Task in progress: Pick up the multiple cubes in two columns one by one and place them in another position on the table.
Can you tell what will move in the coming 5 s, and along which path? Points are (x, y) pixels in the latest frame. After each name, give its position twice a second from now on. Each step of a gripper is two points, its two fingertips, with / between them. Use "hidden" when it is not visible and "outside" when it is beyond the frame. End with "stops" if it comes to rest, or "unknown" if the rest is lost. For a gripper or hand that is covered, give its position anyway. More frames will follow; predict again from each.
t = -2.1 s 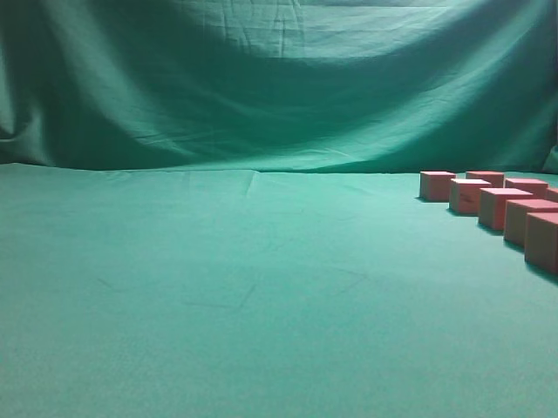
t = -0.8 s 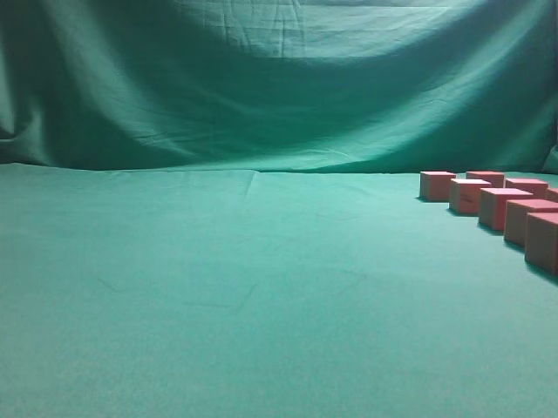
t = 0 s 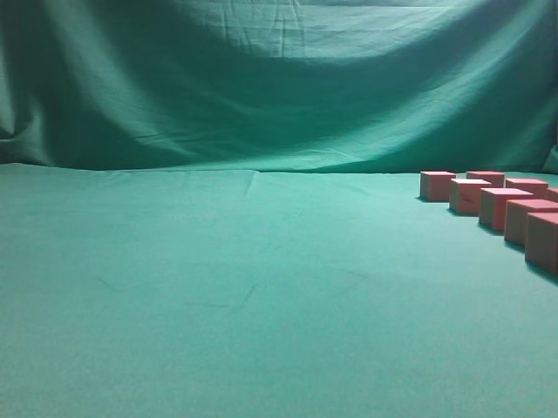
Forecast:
pink cube: (555, 244) (555, 244) (555, 244) (555, 244) (555, 244) (555, 244) (547, 223) (510, 136) (422, 126) (365, 150) (347, 190)
black robot gripper: outside outside outside outside outside (510, 207)/(556, 199) (504, 240)/(554, 232) (474, 155)/(535, 149) (397, 140)/(445, 136) (346, 162)/(383, 157) (329, 199)/(364, 195)

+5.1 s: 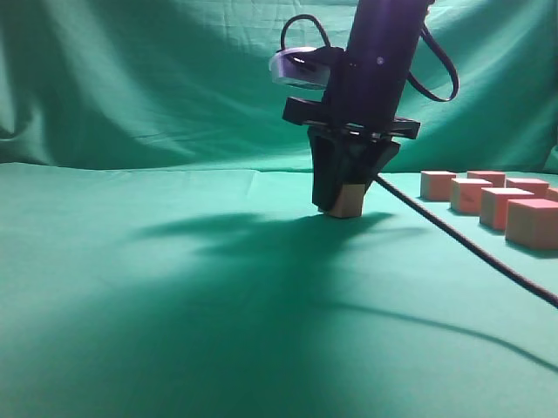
pink cube: hidden hidden hidden hidden hidden hidden hidden (502, 65) (317, 81) (274, 152) (289, 166)
black robot gripper: (325, 208)/(359, 204) outside outside outside outside outside outside (475, 69)/(533, 67) (304, 87)/(333, 84) (266, 160)/(284, 156) (283, 175)/(297, 171)

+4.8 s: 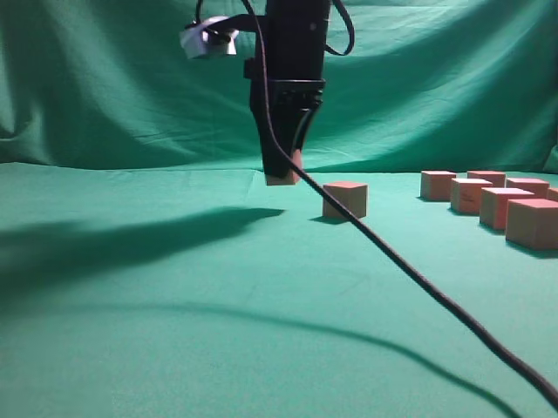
pink cube: (282, 167) (289, 166) (288, 174) (291, 192) (285, 196) (288, 196) (293, 196) stops
black robot gripper: (276, 176)/(290, 172) (283, 175)/(297, 170) (282, 181)/(296, 177) (286, 198)/(299, 194) (279, 205)/(293, 200) (282, 205)/(295, 200) (294, 213)/(304, 202) (271, 163)/(301, 150) outside outside (505, 159)/(556, 152)

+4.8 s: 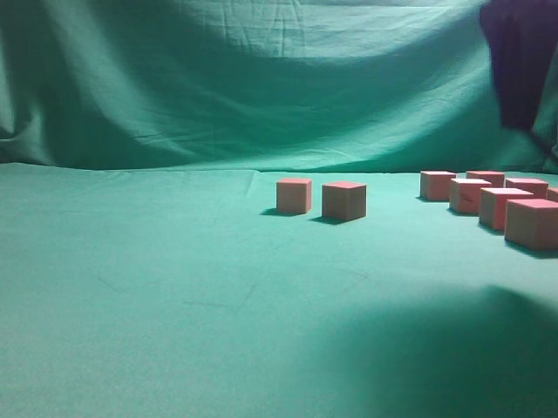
pink cube: (534, 225) (534, 225) (534, 225) (487, 160) (358, 105) (238, 146) (237, 175) (235, 187) (234, 191) (233, 195) (233, 197)
black robot gripper: (516, 130)/(556, 124) (492, 190)/(556, 182) (488, 230)/(555, 221) (453, 178)/(507, 166) (329, 123)/(380, 113) (214, 160)/(254, 156) (214, 188)/(252, 184) (205, 183)/(249, 181) (190, 164)/(246, 163) (176, 144)/(243, 146) outside

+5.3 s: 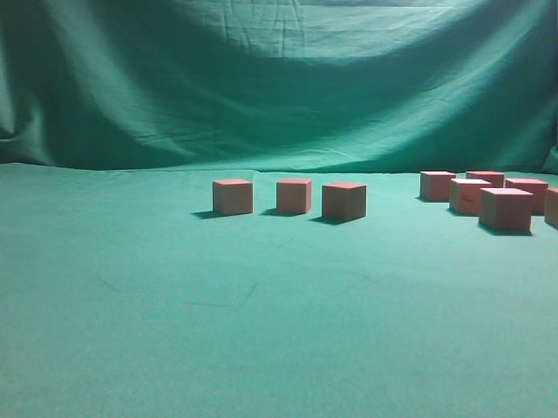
pink cube: hidden hidden hidden hidden hidden hidden (186, 151) (195, 195) (198, 203) stops
black robot gripper: outside outside outside outside outside outside (159, 157)/(211, 164) (173, 200)/(218, 203) (172, 211)/(226, 214) (163, 177)/(230, 184) (138, 33)/(224, 51)

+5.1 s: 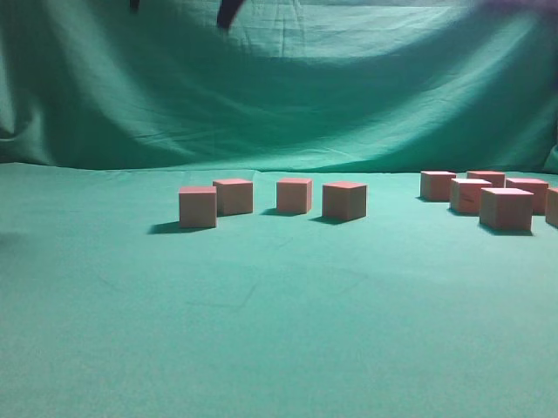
pink cube: (506, 209) (506, 209) (506, 209) (505, 209) (497, 204) (489, 199) (424, 130) (299, 157) (212, 201) (220, 218) (223, 219)
black robot gripper: (134, 10)/(223, 30) outside outside (467, 153)/(540, 158) (465, 176)/(527, 176) (462, 199)/(513, 193) (401, 139)/(446, 134) (274, 167)/(321, 161) (187, 213)/(234, 206) (194, 231)/(244, 222) (191, 234)/(253, 226)

